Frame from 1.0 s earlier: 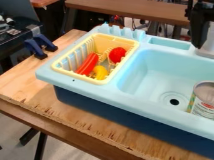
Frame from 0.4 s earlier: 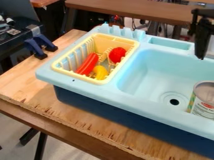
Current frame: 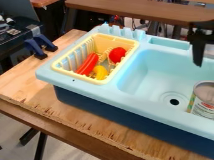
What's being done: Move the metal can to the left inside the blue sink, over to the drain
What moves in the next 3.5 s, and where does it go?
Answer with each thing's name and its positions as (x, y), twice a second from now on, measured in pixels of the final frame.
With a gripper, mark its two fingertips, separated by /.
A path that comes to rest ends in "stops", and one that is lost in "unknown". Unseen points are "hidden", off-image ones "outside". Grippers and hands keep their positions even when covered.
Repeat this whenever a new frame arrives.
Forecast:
metal can: (206, 103) (206, 103) (206, 103) (207, 102) (207, 101) (202, 98) (189, 88) (186, 85)
black robot gripper: (199, 66)/(213, 68) (187, 80)/(213, 84) (189, 94)/(213, 98) (190, 98)/(213, 104) (189, 92)/(213, 102) (182, 85)/(211, 97) (165, 74)/(194, 85) (159, 66)/(186, 76)

